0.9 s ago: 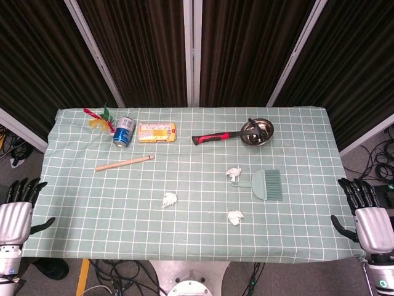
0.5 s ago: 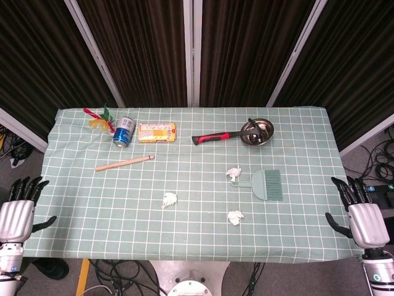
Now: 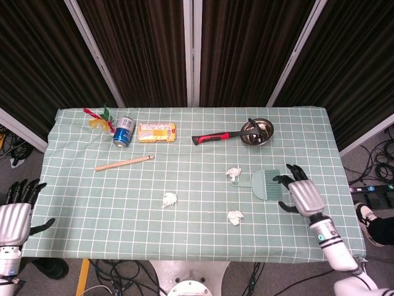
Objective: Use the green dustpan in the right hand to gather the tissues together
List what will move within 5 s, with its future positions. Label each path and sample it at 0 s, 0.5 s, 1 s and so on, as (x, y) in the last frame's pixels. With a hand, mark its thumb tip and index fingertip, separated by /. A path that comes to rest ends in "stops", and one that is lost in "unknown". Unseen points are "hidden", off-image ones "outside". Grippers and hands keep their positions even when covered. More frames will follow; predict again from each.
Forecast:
green dustpan brush: (263, 185) (263, 185) (263, 185) (264, 185) (266, 182) (252, 174) (224, 173) (194, 183) (191, 188) (243, 194) (243, 208)
crumpled white tissue: (233, 174) (233, 174) (233, 174) (233, 174) (233, 174) (233, 175) hidden hidden (182, 199) stops
right robot hand: (279, 202)/(273, 179) (247, 188)/(244, 176) (244, 189)/(241, 180) (245, 189)/(241, 180) (247, 186)/(244, 178) (239, 177)/(235, 168) (212, 177)/(208, 169) (183, 188)/(178, 180) (180, 193)/(175, 185) (231, 197)/(229, 188) (231, 211)/(228, 202)

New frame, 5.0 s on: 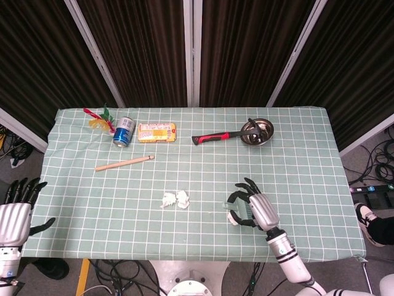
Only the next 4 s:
green dustpan brush: (243, 208) (220, 203) (196, 190) (198, 184) (199, 198) (188, 204) (178, 196) (211, 186) (246, 190)
crumpled white tissue: (235, 217) hidden (204, 210) (204, 210) hidden hidden hidden (179, 211) (179, 211)
right robot hand: (231, 211)/(228, 202) (208, 204)/(206, 196) (186, 192)/(183, 184) (186, 186)/(183, 178) (189, 201)/(186, 193) (178, 207)/(174, 199) (168, 199)/(164, 191) (202, 189)/(197, 180) (242, 188)/(233, 178)

